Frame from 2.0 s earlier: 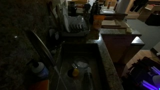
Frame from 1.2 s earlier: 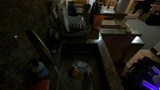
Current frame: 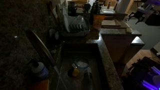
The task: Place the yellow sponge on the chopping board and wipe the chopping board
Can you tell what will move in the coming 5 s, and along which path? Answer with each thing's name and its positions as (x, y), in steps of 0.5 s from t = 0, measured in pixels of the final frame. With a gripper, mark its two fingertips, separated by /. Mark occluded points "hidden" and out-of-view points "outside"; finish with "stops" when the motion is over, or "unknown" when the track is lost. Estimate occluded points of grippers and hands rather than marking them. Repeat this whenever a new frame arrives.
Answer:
yellow sponge: (129, 31) (129, 31) (129, 31) (129, 31) (129, 31) (129, 31) (128, 31) (127, 30) (127, 30) (127, 30) (126, 28)
gripper: (136, 24)/(129, 21) (134, 29)/(127, 27) (133, 29)/(127, 27) (133, 30)/(126, 28) (133, 30)/(126, 29) (132, 31)/(126, 29) (130, 31)/(125, 30) (129, 30)/(127, 29) (129, 30)/(129, 30) stops

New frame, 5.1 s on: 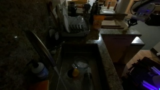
yellow sponge: (126, 28) (126, 17) (124, 12) (122, 12) (121, 13) (119, 16) (118, 20) (118, 23) (117, 24) (114, 24) (111, 25)
gripper: (129, 27)/(129, 27) (130, 15)/(130, 15) (128, 12)/(128, 12) (125, 12)/(125, 12) (124, 13)/(124, 13) (122, 15)/(122, 15) (121, 19)/(121, 19) (121, 23)/(121, 23) (120, 24)/(120, 24) (116, 25)/(116, 25) (113, 25)/(113, 25)

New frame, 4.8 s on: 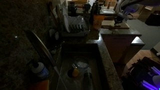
yellow sponge: (112, 24) (109, 25) (108, 25) (116, 22) (119, 21) (117, 21) (117, 22) (117, 23) (113, 24) (110, 24) (110, 24)
gripper: (115, 25)/(115, 25) (111, 25)/(111, 25) (110, 26)/(110, 26) (119, 20)/(119, 20) (125, 23)/(125, 23) (121, 21)/(121, 21) (120, 21)/(120, 21) (121, 23)/(121, 23) (118, 24)/(118, 24) (110, 26)/(110, 26) (114, 22)/(114, 22)

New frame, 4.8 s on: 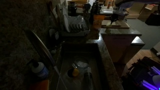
yellow sponge: (109, 24) (111, 24) (113, 23) (112, 23) (107, 23) (108, 23) (116, 24) (118, 24) (113, 24) (108, 24) (106, 24)
gripper: (111, 24)/(111, 24) (118, 20)/(118, 20) (118, 21)/(118, 21) (115, 22)/(115, 22) (107, 24)/(107, 24) (110, 24)/(110, 24) (120, 24)/(120, 24) (121, 24)/(121, 24) (114, 22)/(114, 22) (111, 24)/(111, 23) (108, 24)/(108, 24)

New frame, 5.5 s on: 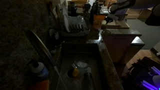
yellow sponge: (104, 23) (115, 23) (118, 22) (121, 20) (118, 21) (114, 23) (107, 23) (109, 23) (116, 23) (119, 23) (117, 23)
gripper: (107, 24)/(106, 24) (117, 23)/(117, 23) (127, 25)/(127, 25) (125, 20)/(125, 20) (121, 22)/(121, 22) (117, 23)/(117, 23) (109, 24)/(109, 24) (107, 24)/(107, 24) (118, 23)/(118, 23) (122, 24)/(122, 24) (119, 23)/(119, 23)

